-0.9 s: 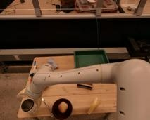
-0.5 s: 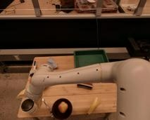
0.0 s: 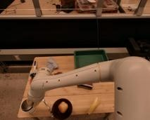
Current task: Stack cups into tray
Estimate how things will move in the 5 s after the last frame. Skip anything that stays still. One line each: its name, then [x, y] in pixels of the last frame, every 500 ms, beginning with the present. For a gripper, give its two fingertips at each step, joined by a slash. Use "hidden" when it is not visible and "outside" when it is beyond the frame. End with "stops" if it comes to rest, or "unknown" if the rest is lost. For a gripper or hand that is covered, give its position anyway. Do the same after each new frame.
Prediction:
white cup with metal interior: [29, 106] [29, 106] [29, 106] [29, 106] [29, 106] [29, 106] [29, 106] [30, 107] [28, 108] [31, 103] [38, 90]
robot's right gripper: [34, 105]/[26, 102] [36, 107]/[26, 103] [41, 106]/[23, 99] [41, 107]/[23, 101] [42, 108]/[24, 102] [41, 109]/[24, 104] [41, 110]/[26, 105] [36, 109]/[31, 108] [33, 109]/[32, 108] [33, 107]/[32, 107] [42, 91]/[41, 91]

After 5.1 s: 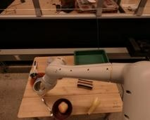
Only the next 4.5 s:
white cup with metal interior: [40, 88] [41, 86] [49, 81] [67, 71] [80, 63] [83, 61] [85, 55] [82, 55] [82, 62] [83, 63]
robot's right gripper: [43, 90]/[42, 89] [43, 90]/[42, 89] [50, 85]/[49, 84] [68, 75]/[67, 75] [82, 65]/[82, 64] [84, 64]/[84, 63] [86, 58]/[85, 57] [85, 60]/[81, 53] [86, 65]/[80, 54] [86, 68]/[80, 57]

